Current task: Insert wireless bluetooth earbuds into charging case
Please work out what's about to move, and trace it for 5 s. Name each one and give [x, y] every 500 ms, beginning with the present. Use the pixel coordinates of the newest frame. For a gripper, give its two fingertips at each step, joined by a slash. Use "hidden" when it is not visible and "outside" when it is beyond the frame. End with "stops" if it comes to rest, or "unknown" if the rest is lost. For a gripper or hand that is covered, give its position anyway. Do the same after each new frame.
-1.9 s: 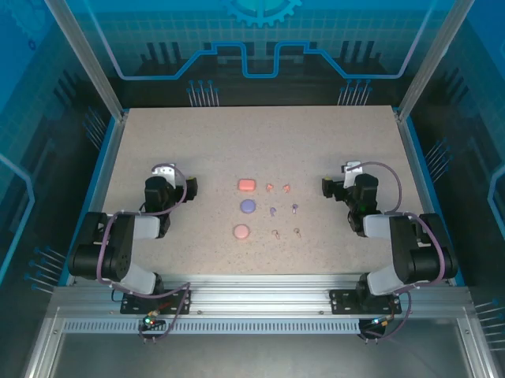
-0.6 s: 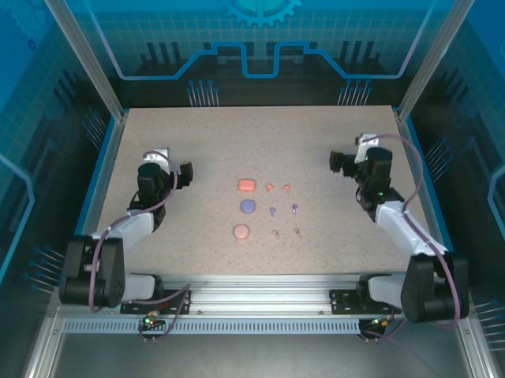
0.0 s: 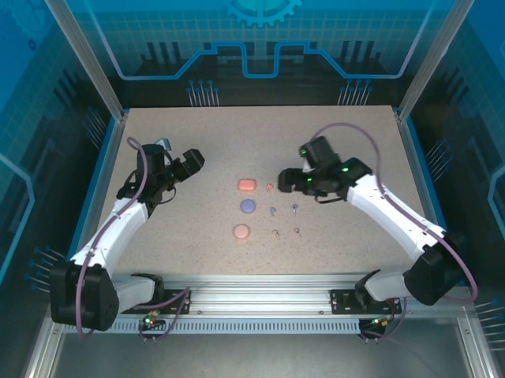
round pink charging case: [241, 232] [241, 232] [241, 232] [241, 232] [241, 232] [241, 232] [242, 228] [243, 209] [235, 187] [227, 185] [224, 186]
robot's left gripper: [176, 168]/[198, 155] [176, 173]/[196, 156] [170, 173]/[190, 155] [170, 172]/[190, 154] [170, 174]/[190, 155] [170, 174]/[190, 155] [173, 179]/[192, 162] [182, 202]/[197, 185] [207, 201]/[221, 191] [211, 196]/[223, 189] [215, 188]/[223, 183]
robot's right gripper: [284, 182]/[308, 187] [239, 217]/[260, 228] [231, 222]/[249, 235] [233, 228]/[250, 240] [234, 227]/[250, 239] [236, 229]/[248, 238] [237, 231]/[248, 237] [240, 197]/[250, 205] [229, 180]/[238, 188] [220, 180]/[229, 189] [218, 183]/[228, 192]

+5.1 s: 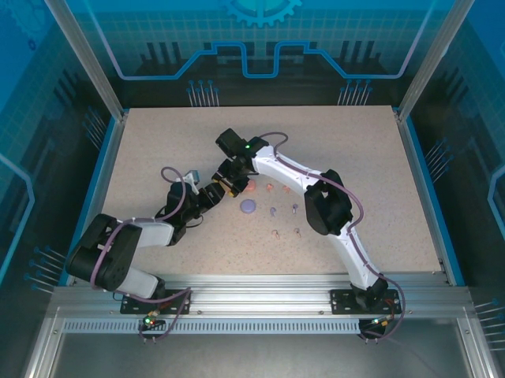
round pink charging case: [223, 187] [223, 187] [222, 187] [222, 187] [230, 184] [238, 181] [246, 178] [246, 175] [246, 172] [247, 170] [249, 169]
robot's left gripper: [215, 189]/[223, 184] [218, 188]/[226, 183] [221, 185]/[224, 183] [220, 185]/[223, 183] [237, 176]/[240, 175] [243, 175]/[246, 175] [244, 177]/[247, 176] [245, 174]/[247, 174] [246, 169]/[249, 169] stops
robot's right gripper: [218, 183]/[228, 192] [218, 183]/[227, 192] [217, 183]/[226, 191] [217, 172]/[232, 187] [259, 153]/[275, 164] [251, 174]/[263, 178] [252, 176]/[263, 180] [260, 175]/[269, 179] [255, 176]/[261, 179] [254, 173]/[258, 176] [253, 172]/[254, 173]

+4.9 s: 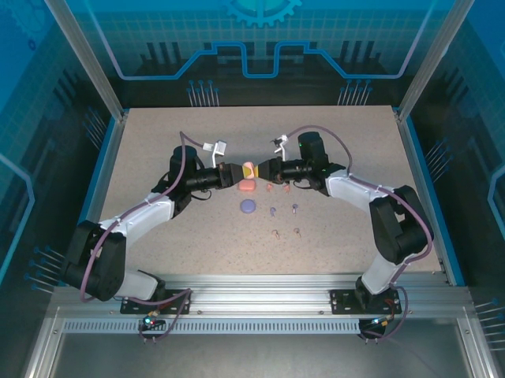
round pink charging case: [248, 170] [254, 164] [259, 159] [260, 163] [260, 165] [258, 167] [257, 168] [251, 167] [244, 167] [234, 155] [222, 140]
robot's left gripper: [248, 169]/[250, 169] [246, 171]/[254, 170] [239, 150]/[254, 154] [245, 169]/[255, 171] [252, 172]/[260, 173] [256, 170]/[261, 171] [257, 171]/[260, 171] [257, 171]/[260, 172] [245, 170]/[248, 172] [223, 147]/[227, 149] [212, 131]/[217, 133]
robot's right gripper: [253, 172]/[255, 173] [254, 171]/[254, 171] [267, 161]/[267, 161] [269, 165]/[269, 165] [266, 164]/[266, 164] [264, 165]/[264, 165] [264, 166]/[264, 166] [264, 164]/[269, 162] [278, 153]/[289, 152] [273, 214]/[286, 213] [270, 233]/[282, 230]

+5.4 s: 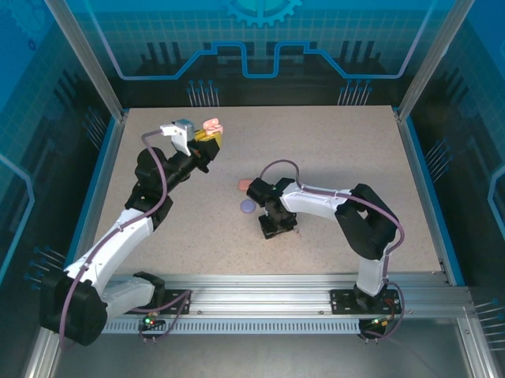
round pink charging case: [212, 128] [215, 128] [217, 128] [221, 128] [234, 132] [246, 132] [249, 132] stops
pale pink earbud: [275, 234] hidden hidden hidden hidden hidden [249, 133] stops
robot's left gripper: [211, 129]/[216, 131] [212, 129]/[217, 131] [213, 128]/[218, 130] [218, 128]/[223, 131] [232, 132]/[236, 136] [246, 133]/[251, 138] [249, 131]/[254, 135] stops
robot's right gripper: [272, 234]/[282, 231] [272, 233]/[280, 231] [273, 233]/[277, 232] [273, 218]/[276, 218] [282, 142]/[285, 142] [266, 113]/[269, 112] [252, 123]/[255, 122] [254, 125]/[256, 124] [253, 126]/[255, 125] [254, 131]/[256, 130] [248, 134]/[259, 129]

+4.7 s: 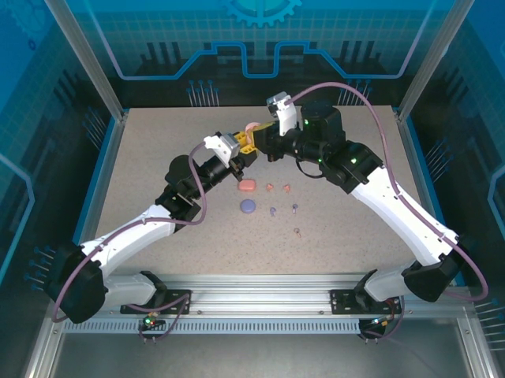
round pink charging case: [253, 133] [252, 132] [246, 132] [239, 134] [238, 136] [238, 136] [238, 136] [239, 136] [243, 135] [246, 134] [249, 134]
pale pink earbud: [250, 135] [249, 135] [244, 135] [237, 138] [235, 140] [235, 140] [236, 140] [237, 140] [240, 139] [244, 138] [247, 138]
robot's left gripper: [252, 132]/[257, 137] [250, 132]/[255, 136] [243, 131]/[248, 135] [236, 135]/[241, 139] [235, 137]/[240, 141] [235, 137]/[240, 141] [235, 137]/[241, 141] [236, 137]/[241, 141] [236, 137]/[242, 141] [241, 136]/[246, 141] [250, 133]/[255, 138]
robot's right gripper: [253, 131]/[255, 130] [251, 124]/[267, 118] [302, 170]/[319, 174] [298, 224]/[311, 224] [294, 231]/[304, 230] [295, 230]/[303, 229] [294, 231]/[302, 230] [295, 231]/[300, 231] [295, 219]/[298, 219] [295, 146]/[299, 146] [278, 108]/[281, 109]

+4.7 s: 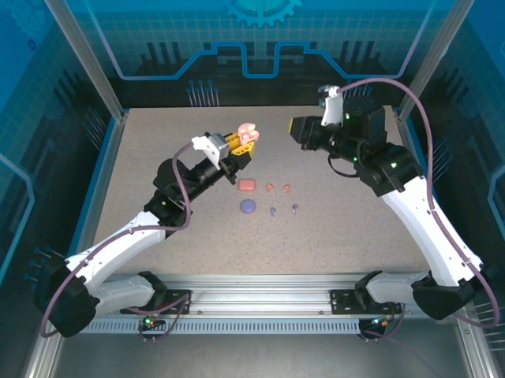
round pink charging case: [248, 134] [250, 134] [253, 134] [255, 134] [256, 135] [256, 136] [258, 137] [259, 137] [262, 142] [267, 148] hidden
pale pink earbud: [245, 138] [248, 138] [251, 138] [253, 138] [253, 139] [254, 140] [255, 141] [256, 141] hidden hidden hidden
robot's left gripper: [245, 134]/[250, 138] [252, 133]/[257, 138] [253, 133]/[257, 138] [253, 133]/[258, 138] [254, 134]/[258, 139] [255, 136]/[259, 141] [257, 137]/[261, 142] [256, 136]/[261, 141] [261, 142]/[265, 146] [269, 149]/[273, 154] [237, 156]/[242, 157]
robot's right gripper: [292, 121]/[296, 121] [271, 111]/[274, 111] [261, 124]/[265, 124] [260, 126]/[263, 126] [260, 126]/[263, 126] [261, 129]/[263, 128] [257, 133]/[268, 132] [276, 107]/[293, 108] [257, 119]/[273, 119] [278, 134]/[295, 135] [303, 156]/[319, 162]

